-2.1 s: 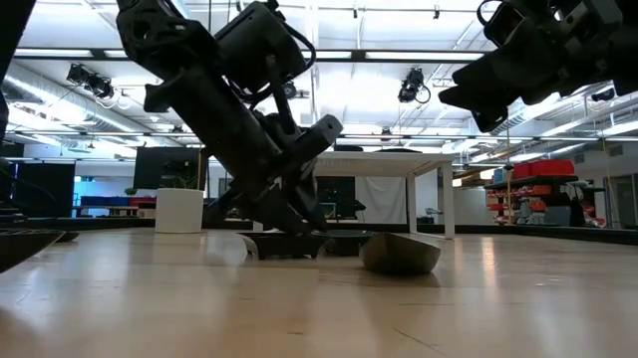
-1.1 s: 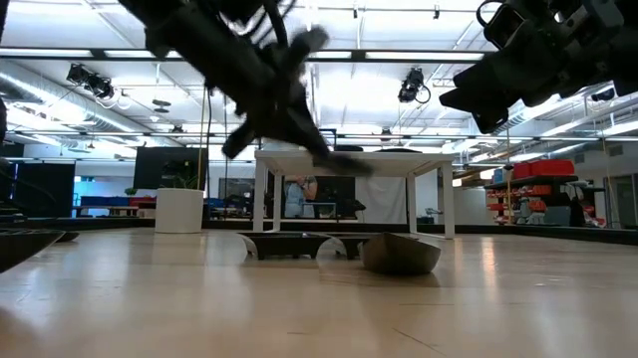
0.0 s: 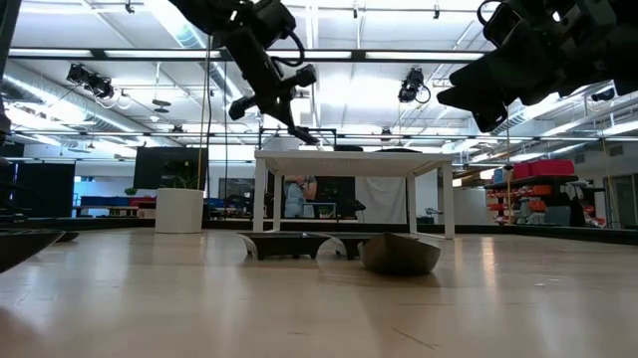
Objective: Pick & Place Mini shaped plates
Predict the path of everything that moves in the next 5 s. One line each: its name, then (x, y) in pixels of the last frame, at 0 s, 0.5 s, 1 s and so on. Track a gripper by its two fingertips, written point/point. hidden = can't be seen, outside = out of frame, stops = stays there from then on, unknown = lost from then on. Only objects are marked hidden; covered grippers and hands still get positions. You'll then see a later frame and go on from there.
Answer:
small black rectangular dish: (304, 137) (306, 144) (304, 146) (304, 146) (304, 152) stops
robot's left gripper: (294, 126)/(295, 126) (295, 133)/(297, 131) (298, 125)/(306, 121) (307, 136)/(307, 136) (311, 131)/(312, 131) (272, 134)/(272, 134) (172, 194)/(179, 191) (74, 221)/(100, 223) (254, 200)/(275, 187) (243, 246)/(266, 238) (259, 238)/(261, 237)
robot's right gripper: (451, 82)/(439, 99) (451, 82)/(439, 99) (451, 82)/(439, 99) (451, 82)/(439, 99) (451, 83)/(439, 100) (453, 90)/(442, 106) (451, 82)/(440, 100) (451, 85)/(440, 102) (459, 93)/(446, 110) stops

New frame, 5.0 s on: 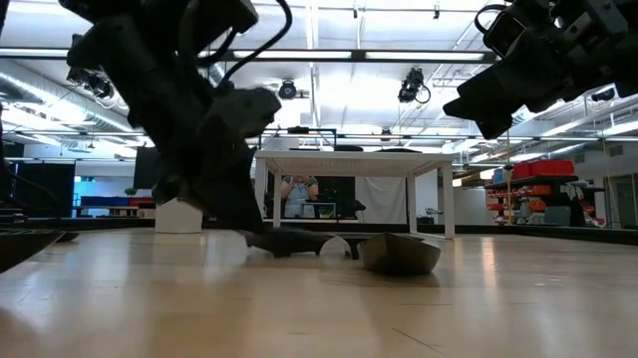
black footed rectangular dish: (287, 242) (314, 74) (312, 114) (307, 135) (303, 142) (304, 146) stops
robot's left gripper: (259, 238)/(261, 237) (300, 77)/(300, 76) (309, 106)/(310, 106) (296, 133)/(297, 132) (290, 136)/(296, 134) (296, 126)/(308, 118) (215, 105)/(227, 98) outside outside outside outside
robot's right gripper: (459, 94)/(446, 111) (455, 96)/(444, 112) (450, 82)/(439, 99) stops

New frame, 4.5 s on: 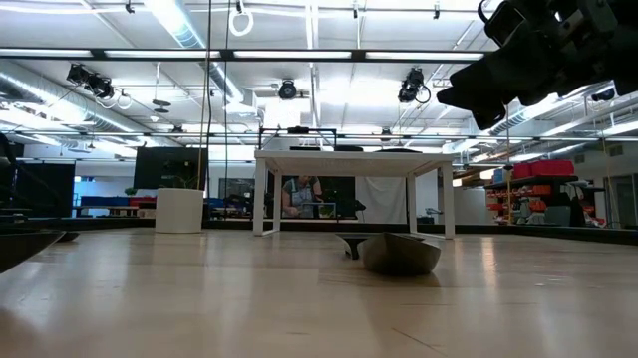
small glossy black fluted dish: hidden hidden hidden hidden hidden hidden (193, 235) (216, 233) (216, 233) (216, 233) (239, 236)
robot's left gripper: outside outside outside outside (29, 240)/(32, 240) outside (42, 254)/(43, 255) (160, 237)/(163, 238) (233, 200)/(238, 207) (210, 232)/(211, 233) (186, 247)/(186, 247)

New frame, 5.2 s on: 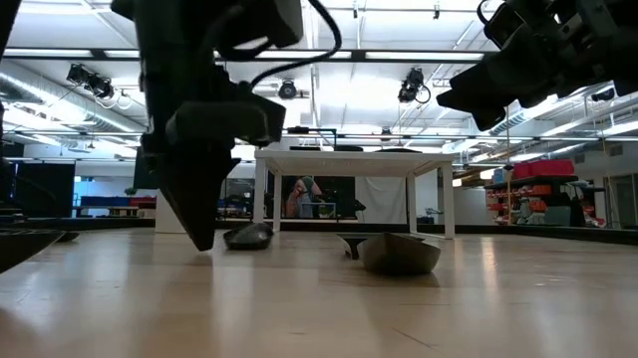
small glossy black fluted dish: (248, 237) (253, 237) (259, 236) (270, 236) (281, 235) (287, 235) (288, 235) (302, 206) (323, 157) (350, 99) (349, 125)
robot's left gripper: (207, 248)/(208, 249) (197, 239)/(209, 244) (234, 234)/(250, 239) (229, 226)/(242, 230) (280, 213)/(284, 213) (260, 220)/(280, 218) (273, 228)/(284, 225) (278, 226)/(278, 226) (298, 172)/(298, 172) (355, 77)/(355, 77) (346, 122)/(346, 122)
robot's right gripper: (451, 86)/(439, 102) (451, 89)/(440, 104) (452, 89)/(440, 104) (451, 92)/(439, 106) (450, 100)/(438, 114) (449, 98)/(438, 113) (449, 96)/(437, 111) (449, 96)/(437, 111) (449, 97)/(437, 111) (447, 90)/(435, 105) (445, 84)/(434, 100)

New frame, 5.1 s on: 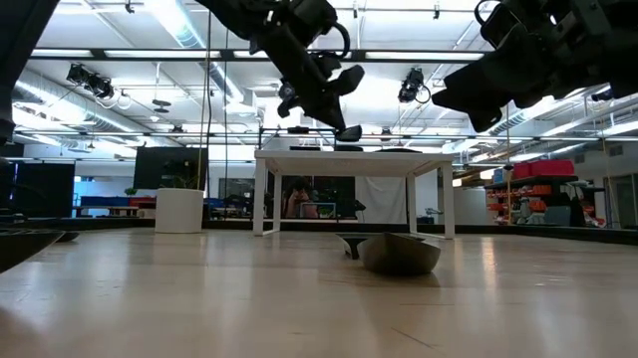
small glossy black fluted dish: (348, 134) (348, 139) (348, 149) stops
black oval dish: (0, 253) (0, 253) (0, 253) (0, 253) (2, 253) (13, 255) (23, 257) (32, 259) (32, 259) (42, 259) (72, 258)
robot's left gripper: (345, 127)/(345, 127) (343, 133)/(344, 133) (343, 141)/(348, 141) (312, 126)/(319, 124) (182, 158)/(189, 158) outside outside outside outside outside (111, 214)/(111, 214)

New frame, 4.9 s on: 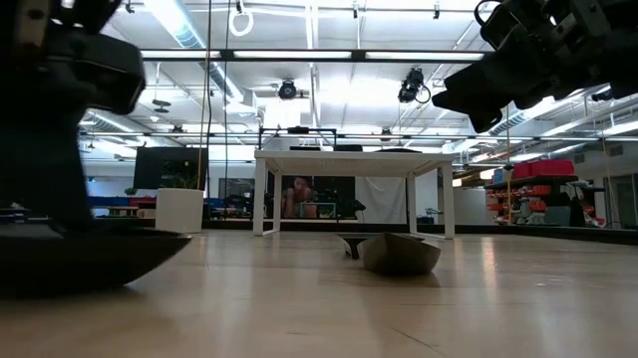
black oval dish: (72, 259) (75, 258) (78, 257) (82, 257) (125, 233) (336, 142) (451, 194) (460, 229) (454, 238) (454, 238) (450, 232)
robot's left gripper: (81, 221)/(81, 220) (165, 189)/(166, 187) (67, 226)/(69, 204) (43, 264)/(45, 250) (96, 238)/(97, 237) (316, 126)/(317, 125) (435, 195)/(436, 194) (426, 218)/(433, 214) (405, 197)/(421, 187) (260, 234)/(269, 237) (273, 233)/(280, 238)
robot's right gripper: (445, 86)/(434, 102) (445, 86)/(434, 102) (446, 88)/(435, 103) (446, 88)/(435, 103) (446, 88)/(434, 103) (460, 60)/(445, 79) (564, 42)/(532, 67) (529, 116)/(511, 129) (507, 163)/(496, 173) (483, 218)/(486, 226) (473, 228)/(474, 233)

